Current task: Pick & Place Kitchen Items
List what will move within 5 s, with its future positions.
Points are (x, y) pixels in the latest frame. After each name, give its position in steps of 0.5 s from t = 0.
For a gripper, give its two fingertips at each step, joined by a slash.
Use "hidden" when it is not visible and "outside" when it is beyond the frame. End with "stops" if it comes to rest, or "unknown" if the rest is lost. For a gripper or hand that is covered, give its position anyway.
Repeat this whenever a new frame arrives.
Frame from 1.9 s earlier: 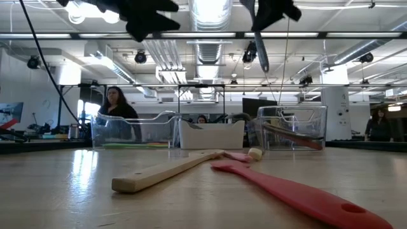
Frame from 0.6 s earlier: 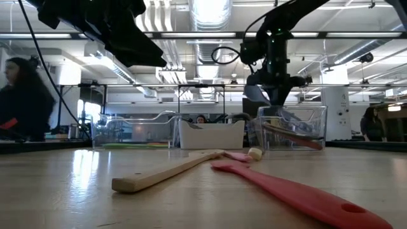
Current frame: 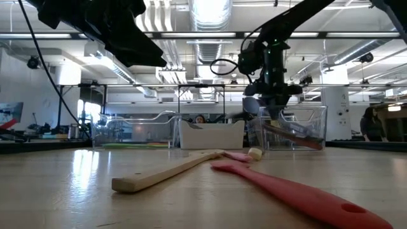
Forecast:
gray spatula: (279, 119) (286, 125) stops
robot's left gripper: (167, 54)/(164, 43) (167, 53)/(165, 42) (167, 54)/(164, 42) (167, 54)/(165, 41) (169, 70)/(168, 57) (187, 89)/(190, 75) (184, 103)/(187, 89) (177, 93)/(180, 78) (173, 98)/(172, 83) (167, 119)/(165, 107) (167, 125)/(163, 115)
robot's right gripper: (275, 119)/(278, 119) (257, 95)/(265, 96) (239, 47)/(244, 51) (263, 13)/(264, 15) outside outside outside outside (263, 1)/(263, 1) outside outside

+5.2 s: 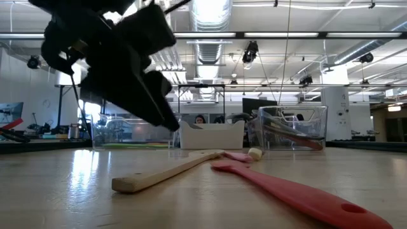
red silicone spatula: (298, 194) (298, 194) (298, 194) (298, 194) (298, 194) (302, 182) (311, 161) (315, 150) (315, 161) (315, 178) (316, 178)
robot's left gripper: (178, 115)/(165, 105) (218, 91)/(198, 87) (239, 120)/(224, 123) (235, 132)/(219, 134) (239, 130)/(221, 133) (239, 160)/(220, 168) (233, 187)/(217, 198) (218, 196)/(217, 197) (214, 189)/(214, 189) (218, 181)/(212, 182) (232, 149)/(218, 149)

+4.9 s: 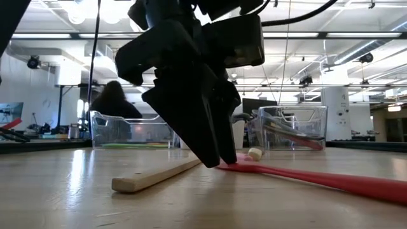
red silicone spatula: (315, 178) (317, 178) (317, 176) (317, 173) (317, 172) (317, 172) (317, 172) (317, 172) (317, 172) (314, 172) (311, 171)
robot's left gripper: (228, 157)/(214, 158) (240, 138)/(241, 140) (245, 152)/(252, 153) (239, 176)/(241, 182) (229, 160)/(228, 159) (224, 142)/(218, 141) (235, 135)/(243, 132) (238, 139)/(255, 129) (240, 158)/(257, 152) (233, 172)/(237, 178) (228, 177)/(226, 188)

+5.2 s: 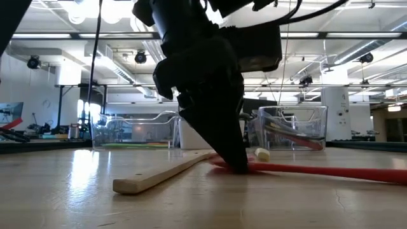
red silicone spatula: (310, 170) (308, 170) (308, 170) (308, 170) (308, 170) (309, 170) (309, 170) (309, 164) (308, 159) (303, 145) (298, 110)
wooden spatula: (167, 170) (167, 170) (167, 170) (167, 170) (167, 170) (167, 170) (167, 170) (167, 170) (155, 170) (124, 169) (123, 169)
robot's left gripper: (233, 177)/(232, 184) (234, 177)/(233, 178) (231, 125)/(216, 126) (245, 122)/(207, 134) (254, 149)/(215, 164) (234, 170)/(191, 177) (227, 196)/(186, 203) (213, 207)/(202, 209) (218, 164)/(214, 164) (200, 129)/(196, 128) (200, 97)/(196, 96)

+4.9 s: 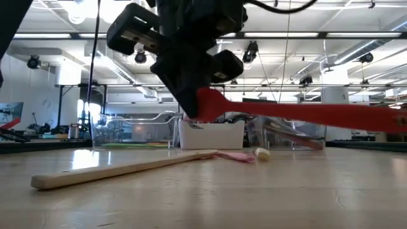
red silicone spatula: (299, 113) (297, 103) (300, 92) (297, 84) (293, 82) (290, 79) (328, 44) (343, 26) (284, 36) (247, 20) (211, 5)
robot's left gripper: (199, 103)/(195, 102) (211, 95)/(208, 94) (216, 92)/(213, 91) (219, 84)/(216, 82) (217, 81)/(214, 80) (209, 83)/(207, 82) (212, 83)/(199, 75) (196, 79)/(188, 72) (185, 26)/(186, 18) outside outside
robot's right gripper: outside (354, 1)/(353, 3) (336, 21)/(334, 43) (311, 39)/(310, 61) (300, 85)/(298, 104) (294, 96)/(293, 96) (347, 58)/(346, 59) (340, 38)/(340, 39) (283, 50)/(283, 50) (233, 1)/(233, 2) (199, 3)/(200, 4)

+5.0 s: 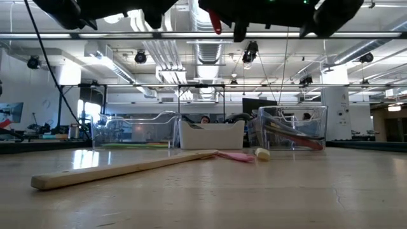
red silicone spatula: (211, 5) (193, 6) (193, 6) (183, 9) (170, 32) (156, 59) (146, 88) (142, 111) (142, 125) (141, 136) (140, 139)
robot's left gripper: outside outside outside outside (183, 10)/(183, 9) (164, 45)/(164, 45) (153, 92)/(153, 92) (147, 110)/(147, 110) (146, 126)/(146, 126) (144, 137)/(144, 137) (142, 132)/(143, 133)
robot's right gripper: (199, 3)/(200, 4) (180, 5)/(181, 5) (181, 3)/(181, 4) outside/(199, 4) (229, 31)/(230, 40) (230, 49)/(231, 53) (230, 50)/(230, 53) (236, 61)/(236, 64) (237, 65)/(238, 68) stops

